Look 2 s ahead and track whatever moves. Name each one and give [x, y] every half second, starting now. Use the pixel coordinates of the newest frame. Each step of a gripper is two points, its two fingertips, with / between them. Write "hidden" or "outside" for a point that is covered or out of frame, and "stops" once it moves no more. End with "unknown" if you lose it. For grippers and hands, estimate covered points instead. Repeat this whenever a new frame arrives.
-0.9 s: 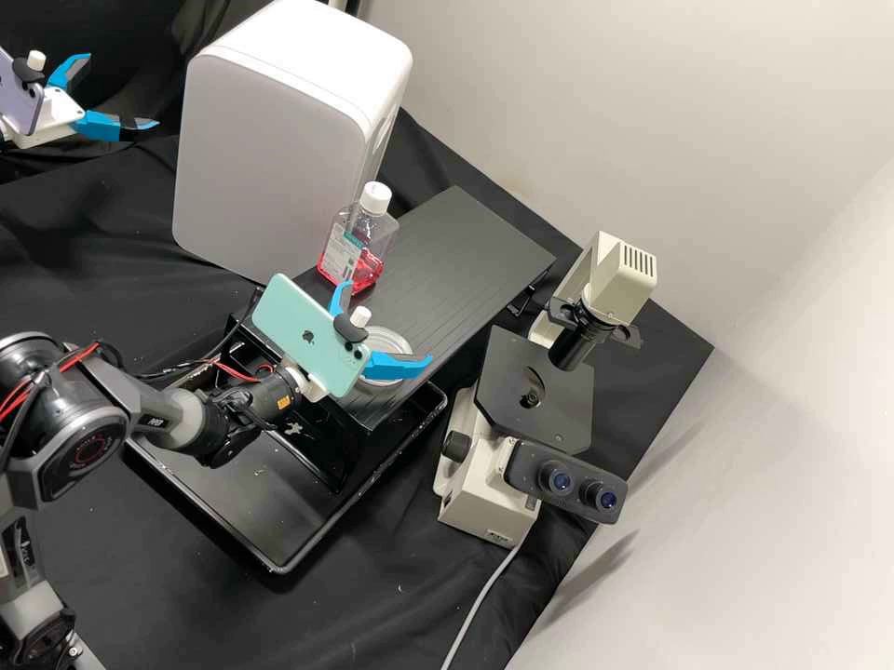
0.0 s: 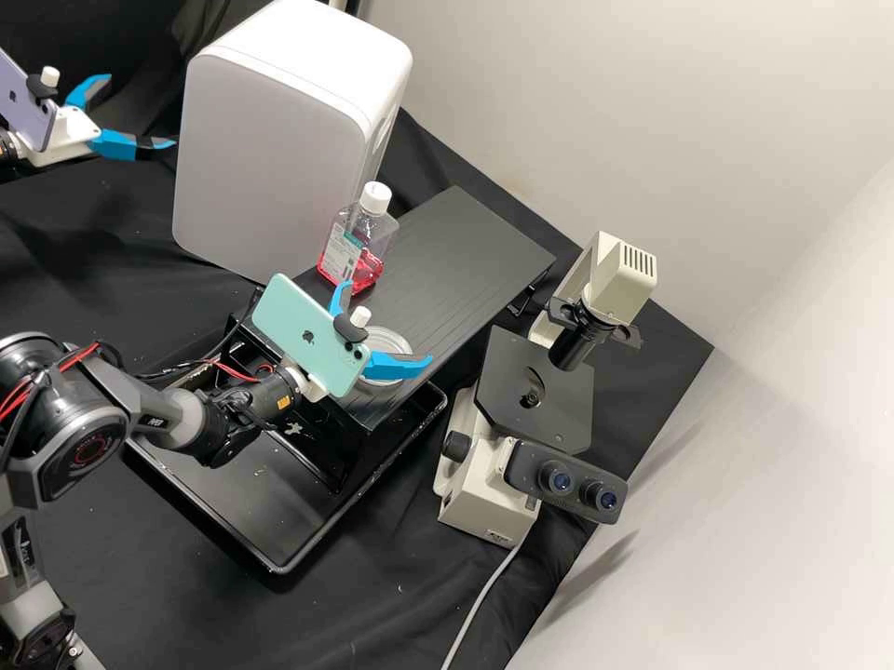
robot's left gripper: [167, 150]/[105, 88] [178, 234]/[141, 166] [155, 278]/[135, 210] [143, 305]/[135, 233] [163, 304]/[150, 231]

